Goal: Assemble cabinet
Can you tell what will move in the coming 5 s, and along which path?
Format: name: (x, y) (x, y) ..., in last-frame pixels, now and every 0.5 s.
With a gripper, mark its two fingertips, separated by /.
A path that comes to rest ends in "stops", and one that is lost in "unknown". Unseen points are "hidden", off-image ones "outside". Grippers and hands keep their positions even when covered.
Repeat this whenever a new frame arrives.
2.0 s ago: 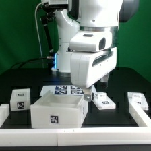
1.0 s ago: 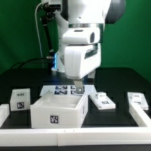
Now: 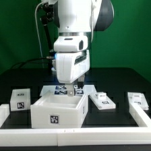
white cabinet body: (60, 110) (60, 110) (60, 110) (61, 109) (61, 108) (62, 109) (68, 111) (77, 112) (101, 113) (112, 113) (114, 114)
gripper: (72, 95)/(79, 88) (73, 103)/(80, 94) (74, 106)/(80, 97) (76, 103)/(78, 100) (77, 102)/(77, 101) (76, 102)/(76, 101) (78, 103)/(78, 103) (84, 104)/(84, 104) (103, 105)/(103, 104) (117, 106)/(116, 106) (119, 107)/(118, 106)

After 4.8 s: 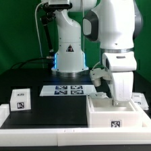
white cabinet body: (113, 113) (116, 115) (115, 114) stops
white cabinet door with handle: (138, 101) (138, 101) (138, 101) (138, 101) (138, 101) (138, 101) (138, 101) (138, 101) (138, 101) (138, 101) (129, 93)
gripper: (116, 106)/(116, 106) (119, 107)/(119, 107) (119, 108)/(117, 104) (116, 94)/(114, 87) (128, 88)/(128, 81) (133, 91)/(132, 84) (137, 94)/(136, 87) (138, 102)/(137, 94) (137, 100)/(136, 96) (136, 99)/(136, 98) (130, 90)/(130, 90)

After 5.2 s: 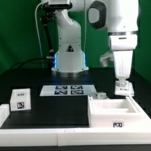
white cabinet body: (115, 114) (115, 114) (115, 114) (115, 114) (115, 114) (114, 114) (113, 114) (112, 114) (111, 114) (111, 114) (110, 113)
white cabinet door with handle: (124, 88) (119, 89) (118, 90) (118, 90) (118, 91) (117, 90) (118, 92) (119, 93) (119, 94) (120, 96) (120, 99)
gripper: (125, 86)/(124, 86) (117, 87)/(117, 86) (116, 87)/(116, 87) (116, 88)/(116, 87) (116, 88)/(116, 88) (116, 88)/(116, 87) (117, 90)/(117, 89) (117, 90)/(117, 90) (119, 93)/(118, 92) (119, 95)/(119, 94) (119, 96)/(119, 95)

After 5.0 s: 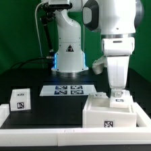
white cabinet door with handle: (120, 99) (120, 103) (121, 105) (121, 105) stops
gripper: (119, 96)/(119, 95) (119, 100)/(119, 99) (119, 103)/(119, 102) (119, 105)/(119, 101) (117, 99)/(116, 91) (109, 84)/(108, 77) (108, 85)/(103, 79) (109, 87)/(98, 80) (108, 86)/(98, 80) (105, 89)/(95, 82) (105, 95)/(95, 87)

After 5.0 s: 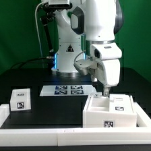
white cabinet door with handle: (102, 101) (102, 101) (102, 101) (101, 99) (97, 91) (94, 85) (93, 84) (95, 88) (96, 89) (99, 90) (102, 89)
gripper: (105, 95)/(95, 87) (105, 101)/(96, 92) (102, 99)/(99, 96) (101, 98)/(100, 97) (97, 91)/(96, 90) (94, 79)/(94, 79) (94, 81)/(94, 80) (96, 84)/(96, 84) (97, 86)/(97, 85) (99, 87)/(99, 86) (106, 85)/(107, 85)

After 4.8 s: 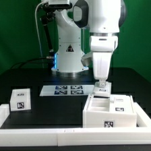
white cabinet door with handle: (102, 89) (101, 89) (100, 90) (99, 90) (99, 91) (98, 91) (94, 92) (94, 92) (95, 92) (95, 93) (95, 94)
gripper: (103, 86)/(103, 86) (105, 86)/(105, 85) (100, 87)/(100, 86) (101, 88)/(101, 88) (100, 88)/(100, 88) (99, 88)/(98, 88) (93, 89)/(93, 89) (95, 89)/(95, 89) (95, 90)/(94, 89) (94, 89)/(94, 89) (94, 91)/(94, 90)

